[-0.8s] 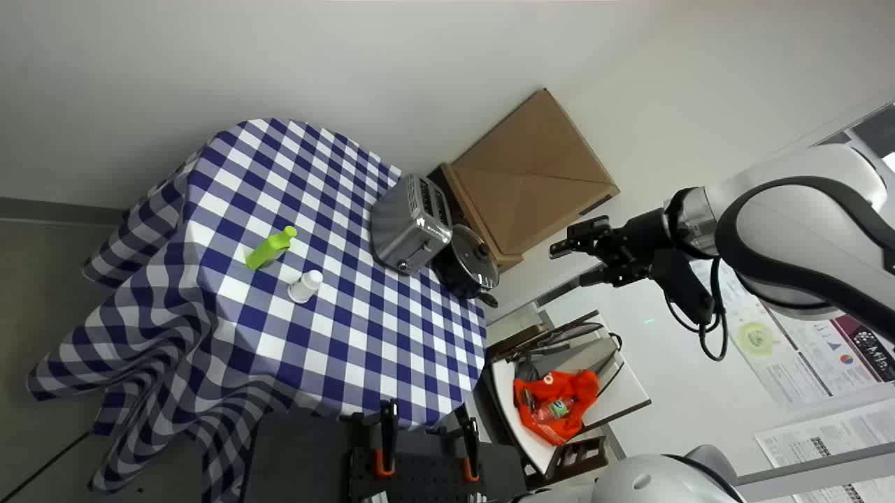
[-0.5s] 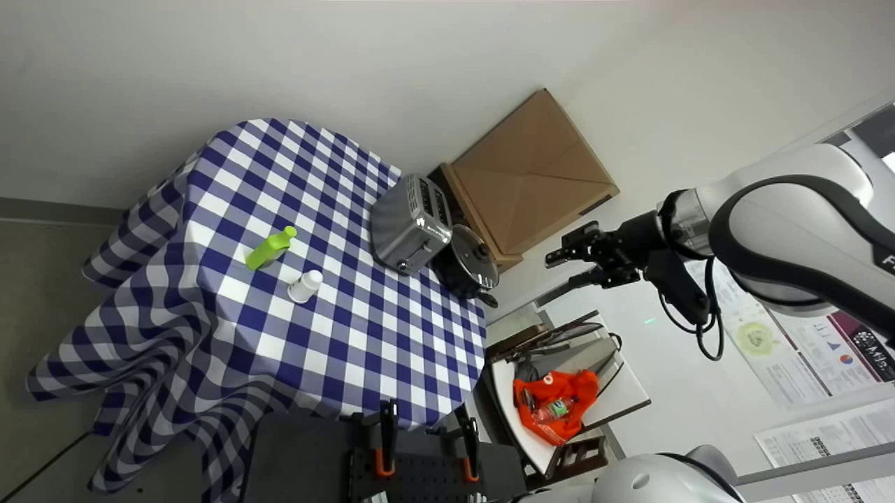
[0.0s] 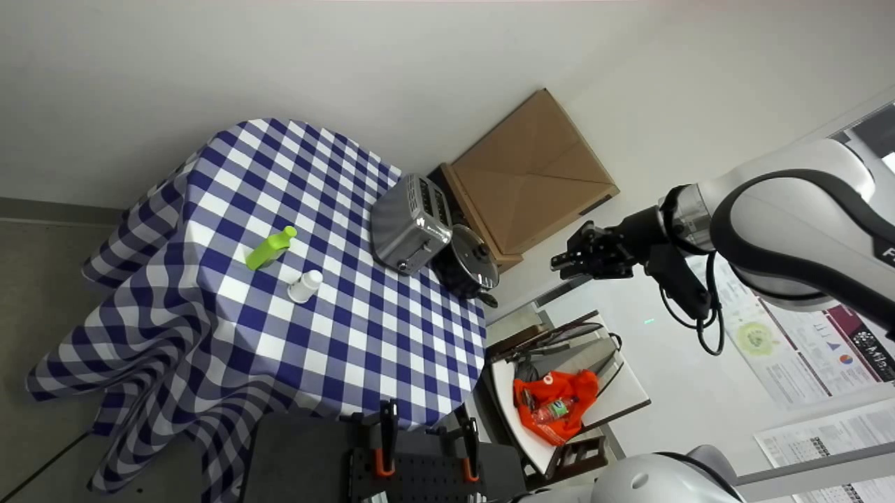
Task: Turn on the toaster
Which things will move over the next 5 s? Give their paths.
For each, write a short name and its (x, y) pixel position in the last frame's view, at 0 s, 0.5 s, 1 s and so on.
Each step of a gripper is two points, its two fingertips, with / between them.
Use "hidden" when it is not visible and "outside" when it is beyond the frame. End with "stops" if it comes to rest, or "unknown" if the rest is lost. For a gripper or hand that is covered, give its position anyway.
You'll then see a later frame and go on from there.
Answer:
gripper: (563, 274)/(552, 264) (545, 268)/(545, 268) (524, 245)/(523, 245) (501, 234)/(501, 234) (472, 222)/(472, 222) (462, 229)/(461, 229) (451, 241)/(451, 241) (443, 246)/(443, 246) (433, 249)/(433, 249) (430, 252)/(429, 252) (422, 250)/(422, 250)

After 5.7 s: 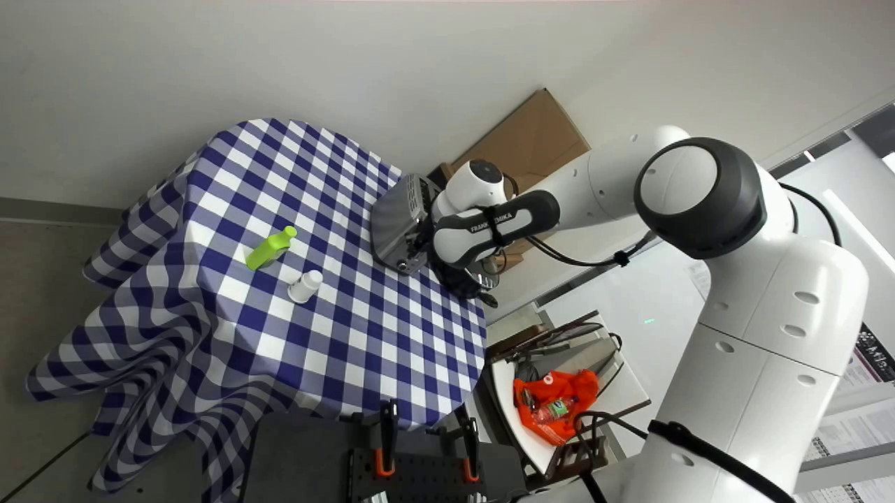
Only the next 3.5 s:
gripper: (415, 255)/(415, 255) (413, 258)/(412, 258) (412, 259)/(411, 259) (412, 259)/(411, 259) (422, 265)/(421, 265) (470, 261)/(469, 260) (508, 257)/(506, 256) (514, 260)/(507, 255)

